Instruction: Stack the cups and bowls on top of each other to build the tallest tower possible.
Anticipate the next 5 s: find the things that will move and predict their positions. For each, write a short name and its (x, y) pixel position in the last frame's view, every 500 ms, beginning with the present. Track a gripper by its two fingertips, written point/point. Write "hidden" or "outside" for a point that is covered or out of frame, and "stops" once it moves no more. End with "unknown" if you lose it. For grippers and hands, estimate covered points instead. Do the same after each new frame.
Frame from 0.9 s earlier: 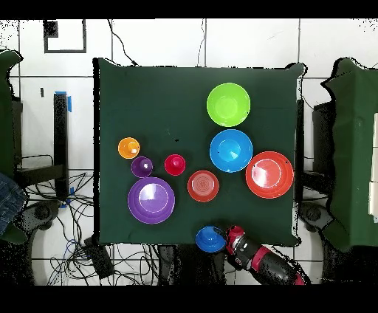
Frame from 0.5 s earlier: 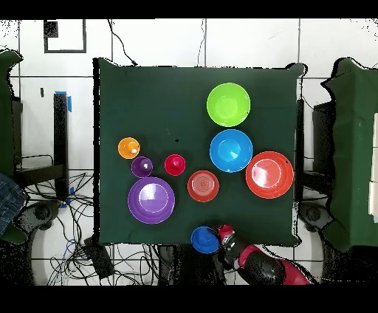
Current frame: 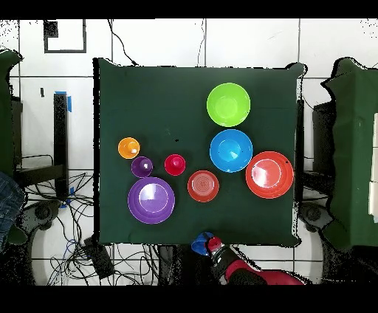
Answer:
small dark blue bowl: (204, 244) (226, 240) (244, 238) (262, 229) (273, 210) (283, 193) (290, 181) (292, 169) (292, 160) (294, 141) (301, 116)
robot gripper: (204, 236)/(207, 233) (224, 236)/(228, 233) (246, 234)/(249, 231) (265, 224)/(268, 221) (277, 204)/(280, 201) (287, 187)/(290, 184) (294, 175)/(297, 171) (295, 162)/(298, 159) (295, 153)/(297, 149) (298, 133)/(300, 129) (306, 109)/(308, 105)

